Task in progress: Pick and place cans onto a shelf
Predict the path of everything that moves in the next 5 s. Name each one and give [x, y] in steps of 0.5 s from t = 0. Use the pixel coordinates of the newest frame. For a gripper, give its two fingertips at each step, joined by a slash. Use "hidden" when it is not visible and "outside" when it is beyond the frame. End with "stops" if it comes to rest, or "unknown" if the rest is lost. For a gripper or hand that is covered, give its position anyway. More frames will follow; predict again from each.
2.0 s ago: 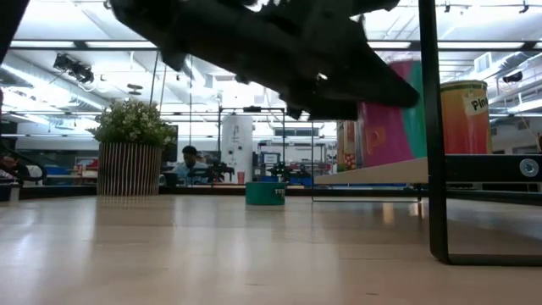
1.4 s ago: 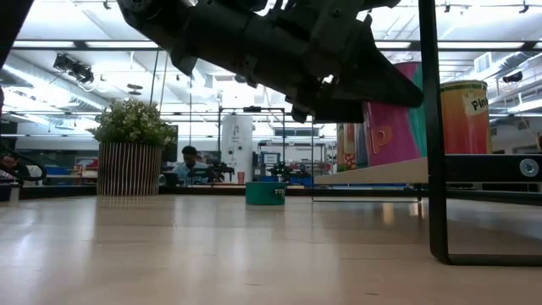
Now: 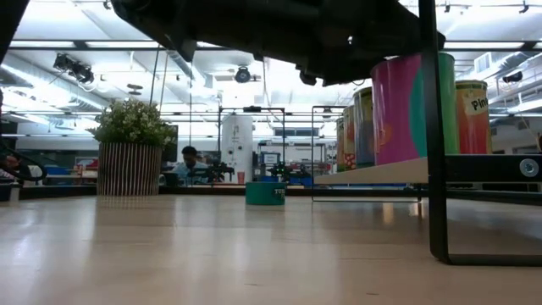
pink and green can: [414, 108] [412, 110] [412, 110] [401, 121] stops
teal tuna fish can: [265, 193] [265, 193] [265, 193] [265, 193] [265, 193] [265, 193] [265, 193] [265, 193] [265, 193] [266, 194] [288, 157]
robot's left gripper: [400, 69]/[447, 42] [386, 47]/[433, 38] [404, 32]/[446, 22] [385, 80]/[416, 88] [333, 74]/[337, 95] [265, 170]/[266, 189] [264, 171]/[269, 178] [249, 183]/[250, 186] [265, 186]/[269, 191] [269, 193]/[271, 197] [295, 168]/[288, 159]
robot's right gripper: outside/[337, 10] outside/[336, 7] outside/[335, 8] outside/[333, 8] outside/[336, 1] outside outside outside/[329, 4] outside/[328, 1] outside/[328, 0] outside

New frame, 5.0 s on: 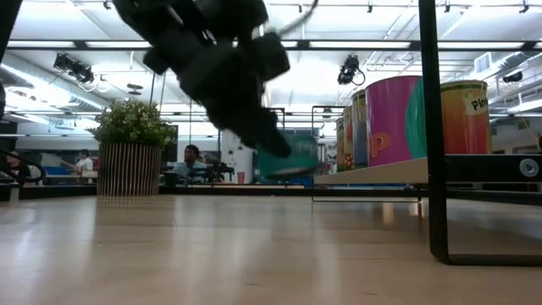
teal tuna fish can: [288, 157] [359, 130] [430, 103] [436, 102] [440, 96] [443, 97] [443, 109] [444, 122] [445, 130] [448, 130] [447, 133]
robot's left gripper: [295, 168]/[288, 159] [378, 117]/[378, 102] [430, 109]/[439, 102] [434, 111]/[445, 107] [442, 102]/[456, 91] [436, 109]/[458, 85] [446, 99]/[464, 70] [444, 100]/[466, 64] [437, 109]/[460, 78] [433, 99]/[448, 98] [408, 112]/[427, 127]

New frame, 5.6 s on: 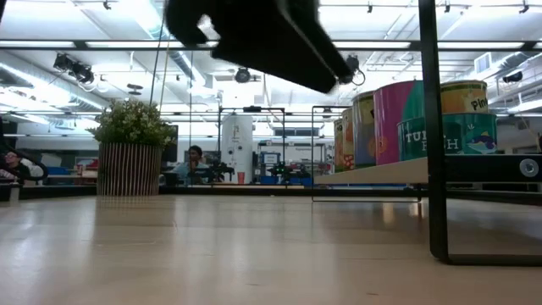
robot's left gripper: [350, 76]/[339, 92] [272, 83]/[240, 72] [222, 63]/[204, 44] [181, 73]/[168, 51] [156, 80]/[145, 59] [144, 81]/[131, 61] [151, 82]/[134, 61] [150, 79]/[127, 67] stops
robot's right gripper: outside outside outside/[415, 21] [453, 23]/[426, 55] [447, 32]/[423, 60] [424, 35]/[412, 56] [413, 53]/[406, 68] [407, 66]/[408, 79] stops

